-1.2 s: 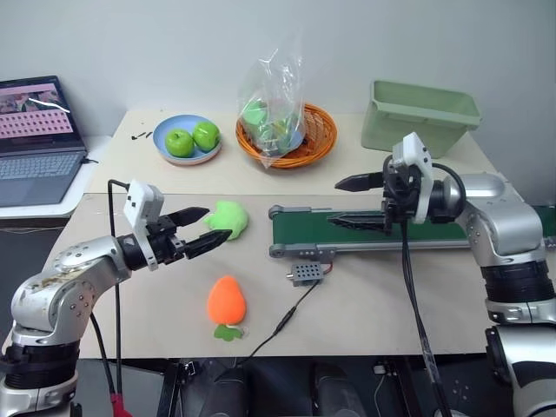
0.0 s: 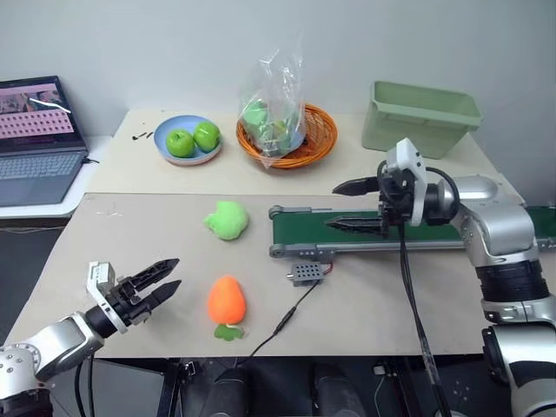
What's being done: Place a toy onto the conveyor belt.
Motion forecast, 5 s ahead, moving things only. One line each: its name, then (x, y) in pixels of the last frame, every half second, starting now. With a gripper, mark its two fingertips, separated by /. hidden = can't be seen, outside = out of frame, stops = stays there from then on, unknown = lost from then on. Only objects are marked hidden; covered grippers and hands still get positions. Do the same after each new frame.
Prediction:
orange plush carrot toy: (227, 305) (227, 305) (227, 305) (227, 303) (229, 268) (230, 210) (245, 215) (262, 212) (279, 211) (295, 216) (334, 218)
left gripper: (180, 259)/(182, 281) (202, 270)/(197, 290) (221, 290)/(210, 308) (228, 304)/(219, 315) (227, 270)/(223, 278) (224, 208)/(226, 217) (241, 209)/(241, 218) (259, 204)/(259, 213) (276, 202)/(275, 211) (282, 202)/(280, 217) (272, 192)/(271, 224)
right gripper: (332, 191)/(324, 222) (339, 192)/(330, 224) (343, 194)/(332, 226) (344, 194)/(333, 226) (343, 192)/(332, 224) (342, 189)/(332, 221) (342, 188)/(332, 220) (342, 185)/(332, 218) (343, 183)/(333, 217) (349, 183)/(337, 217) (352, 183)/(339, 216)

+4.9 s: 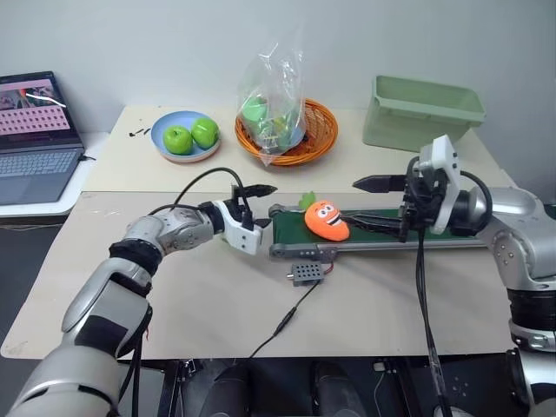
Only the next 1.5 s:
orange plush carrot toy: (325, 219) (372, 217) (422, 218) (462, 216)
left gripper: (278, 189)/(273, 221) (250, 198)/(265, 231) (235, 186)/(258, 213) (231, 191)/(254, 213)
right gripper: (352, 184)/(339, 217) (349, 181)/(338, 214) (339, 180)/(332, 214) (338, 181)/(330, 215)

